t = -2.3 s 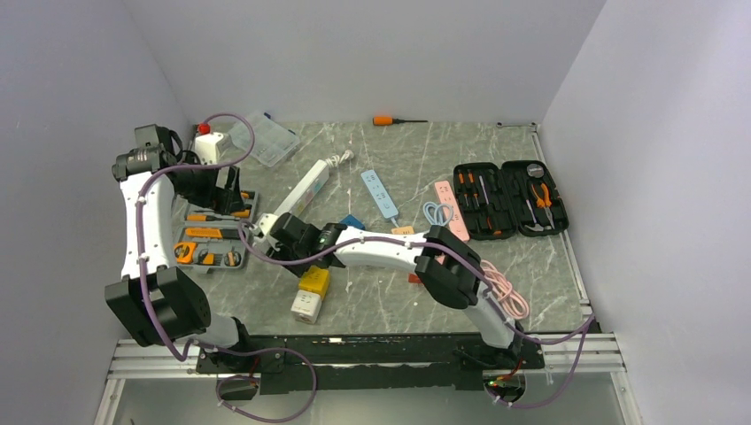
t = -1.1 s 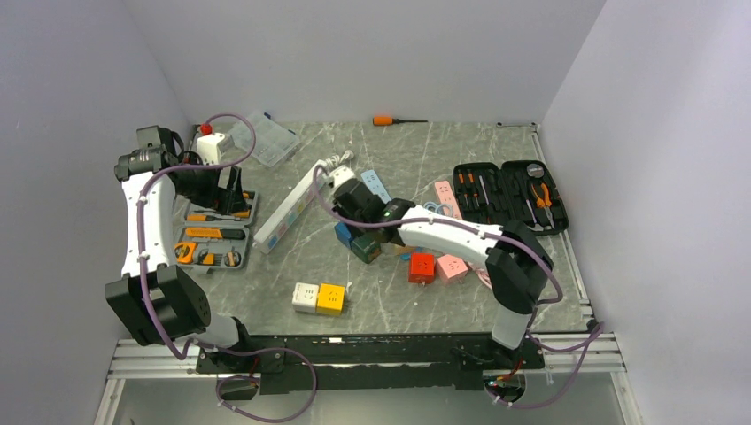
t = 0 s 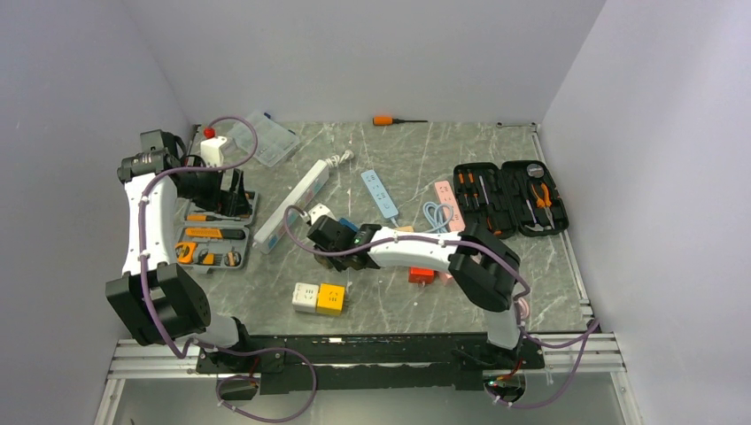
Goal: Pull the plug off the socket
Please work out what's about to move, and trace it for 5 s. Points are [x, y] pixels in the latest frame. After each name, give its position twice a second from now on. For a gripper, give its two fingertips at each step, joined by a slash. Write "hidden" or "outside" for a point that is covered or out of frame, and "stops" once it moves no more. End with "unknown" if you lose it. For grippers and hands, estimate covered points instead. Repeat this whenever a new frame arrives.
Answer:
white cube socket: [305, 297] [305, 297] [305, 297] [305, 297] [305, 297] [304, 295] [309, 281] [317, 263] [310, 253] stops
yellow cube socket: [331, 299] [331, 299] [331, 299] [331, 299] [331, 299] hidden hidden [339, 264] [332, 257] stops
dark green cube socket: [327, 252] hidden [318, 231] stops
robot's left gripper: [226, 201]/[251, 210] [226, 203]/[252, 212] [227, 203]/[252, 213] [232, 202]/[256, 213] [232, 198]/[256, 209] [244, 190]/[266, 200] [270, 208]/[281, 229] [312, 237]/[307, 270] [320, 248]/[310, 280] [321, 249]/[315, 271] [326, 246]/[319, 268]
robot's right gripper: [340, 257]/[341, 257] [316, 255]/[332, 240] [324, 275]/[347, 249] [324, 309]/[335, 274] [324, 313]/[332, 280] [324, 310]/[328, 288] [334, 290]/[342, 267] [336, 282]/[343, 258] [325, 274]/[332, 250] [324, 279]/[329, 256] [331, 276]/[337, 254]

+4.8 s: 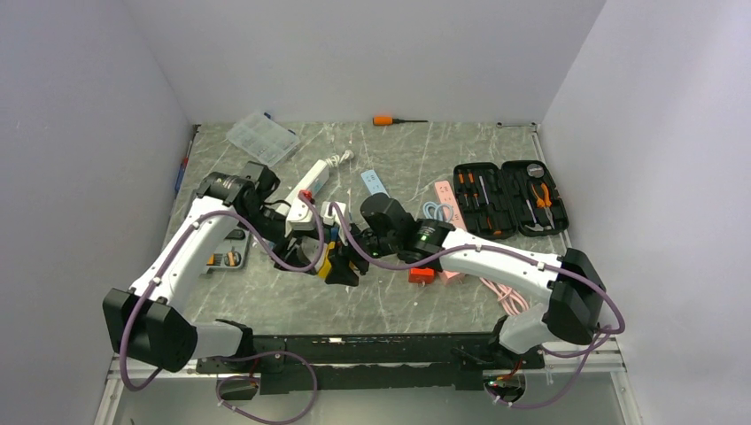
white cube socket: [307, 254] [305, 249] [298, 242] [292, 236] [298, 240] [311, 250] [350, 274] hidden hidden [374, 297] [374, 297]
yellow cube socket: [330, 262] [340, 254] [366, 265] [378, 266] hidden [397, 271] stops
robot's left gripper: [324, 250]/[317, 271] [327, 243]/[321, 265] [307, 238]/[304, 259] [299, 231]/[298, 252] [306, 234]/[305, 255] [315, 243]/[314, 263] [361, 276]/[358, 295] [383, 285]/[381, 304] [385, 285]/[384, 315] [368, 241]/[369, 269] [297, 196]/[312, 215]
robot's right gripper: [326, 280]/[332, 258] [337, 273]/[345, 250] [363, 283]/[373, 262] [378, 278]/[394, 262] [386, 275]/[405, 265] [385, 270]/[418, 260] [400, 199]/[438, 200] [428, 252]/[466, 254] [429, 249]/[468, 252] [429, 230]/[468, 236] [375, 209]/[409, 208]

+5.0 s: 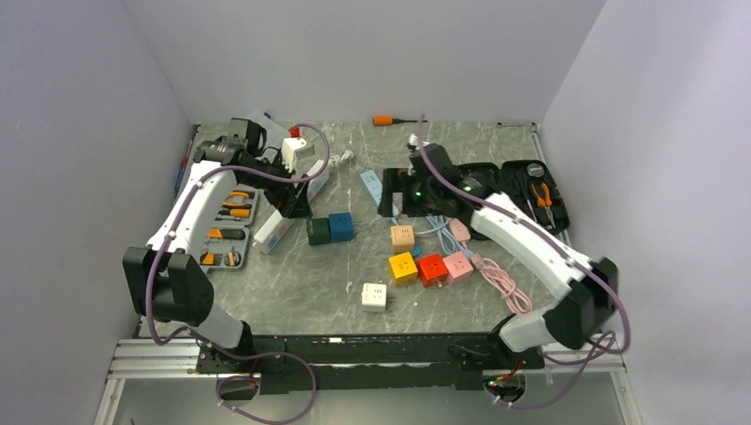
dark green cube socket: [318, 231] [318, 233] [318, 237] [316, 247] [315, 251] [315, 251] hidden [316, 248] [320, 258] [307, 237] [294, 232]
blue cube socket: [340, 227] [339, 232] [337, 246] [328, 265] [327, 270] [327, 270] hidden [334, 259] [339, 260] [330, 238] [319, 232]
robot's left gripper: [298, 195]/[313, 215] [274, 200]/[291, 217] [271, 207]/[288, 225] [273, 216]/[289, 233] [264, 206]/[281, 224] [257, 200]/[275, 220] [258, 198]/[277, 218] [267, 192]/[282, 217] [275, 205]/[278, 245] [292, 227]/[291, 267] [298, 218]/[299, 258]
robot's right gripper: [379, 210]/[413, 210] [343, 206]/[361, 201] [335, 221]/[353, 215] [333, 236]/[361, 224] [309, 261]/[336, 240] [312, 276]/[337, 251] [317, 277]/[335, 259] [326, 263]/[342, 249] [332, 262]/[346, 248] [322, 239]/[336, 227] [312, 233]/[324, 222]

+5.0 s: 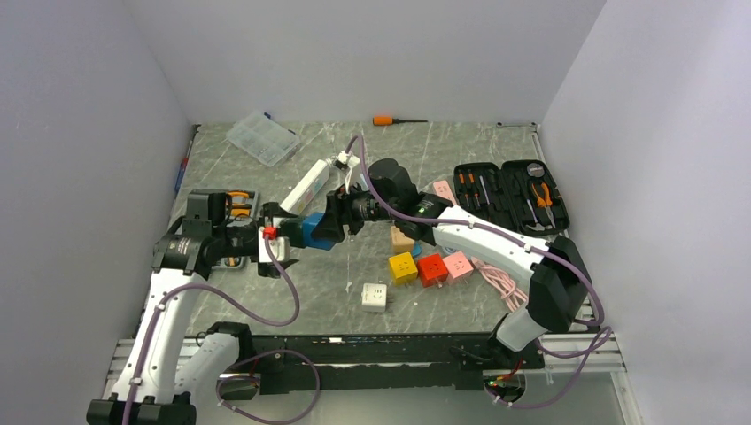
blue cube socket: [318, 231] [315, 231] [315, 228] [317, 231] [316, 234] [315, 237] [327, 241] [343, 247] [362, 254] [372, 251] [371, 247]
robot's left gripper: [298, 218]/[299, 258] [302, 216]/[303, 255] [302, 215]/[304, 242] [301, 218]/[302, 244] [301, 221]/[300, 246] [302, 220]/[299, 244] [314, 220]/[310, 242] [321, 219]/[316, 238] [286, 218]/[281, 238] [293, 231]/[287, 252] [305, 242]/[298, 263]
robot's right gripper: [312, 233]/[324, 222] [308, 233]/[319, 222] [308, 230]/[319, 220] [306, 240]/[320, 227] [305, 246]/[312, 234] [307, 249]/[314, 238] [320, 253]/[330, 239] [334, 258]/[346, 244] [358, 269]/[373, 256] [360, 253]/[379, 243] [353, 246]/[381, 233]

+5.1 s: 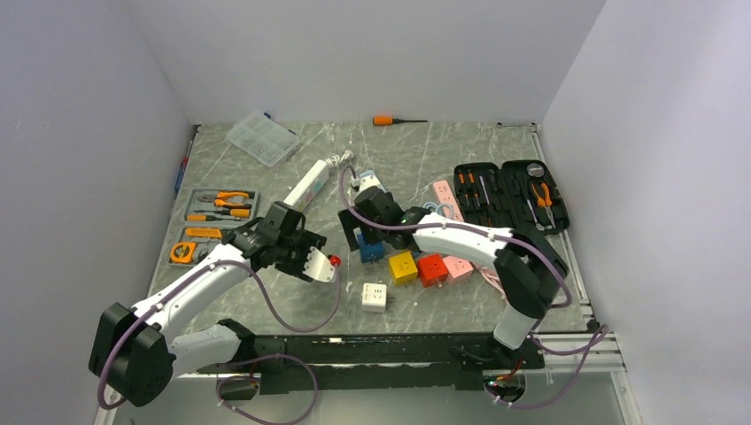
long white power strip: [292, 207] [292, 207] [292, 207] [292, 207] [292, 207] [292, 207] [292, 207] [292, 207] [303, 214] [319, 233] [329, 242]
robot's left gripper: [309, 241]/[302, 262] [325, 256]/[316, 276] [345, 264]/[340, 283] [364, 256]/[359, 286] [356, 220]/[354, 248] [311, 186]/[328, 209] [270, 182]/[294, 198] [271, 192]/[296, 204] [290, 221]/[306, 231] [310, 248]/[318, 256] [313, 253]/[330, 275]
robot's right gripper: [350, 238]/[381, 226] [380, 182]/[417, 179] [398, 202]/[434, 202] [409, 196]/[445, 198] [411, 195]/[448, 198] [414, 201]/[450, 204] [414, 208]/[449, 211] [417, 213]/[453, 216] stops

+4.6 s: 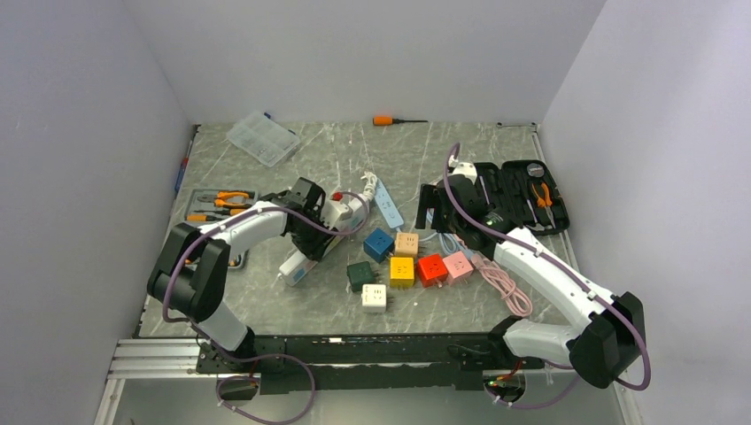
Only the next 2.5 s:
robot's left gripper: [314, 251]/[321, 260] [315, 242]/[332, 262] [285, 203]/[308, 214] [255, 198]/[280, 202] [244, 203]/[273, 207] [238, 208]/[268, 211]
robot's right gripper: [419, 215]/[452, 218] [420, 216]/[456, 219] [441, 205]/[475, 214] [470, 198]/[503, 213] [481, 205]/[514, 216] [489, 211]/[522, 223]

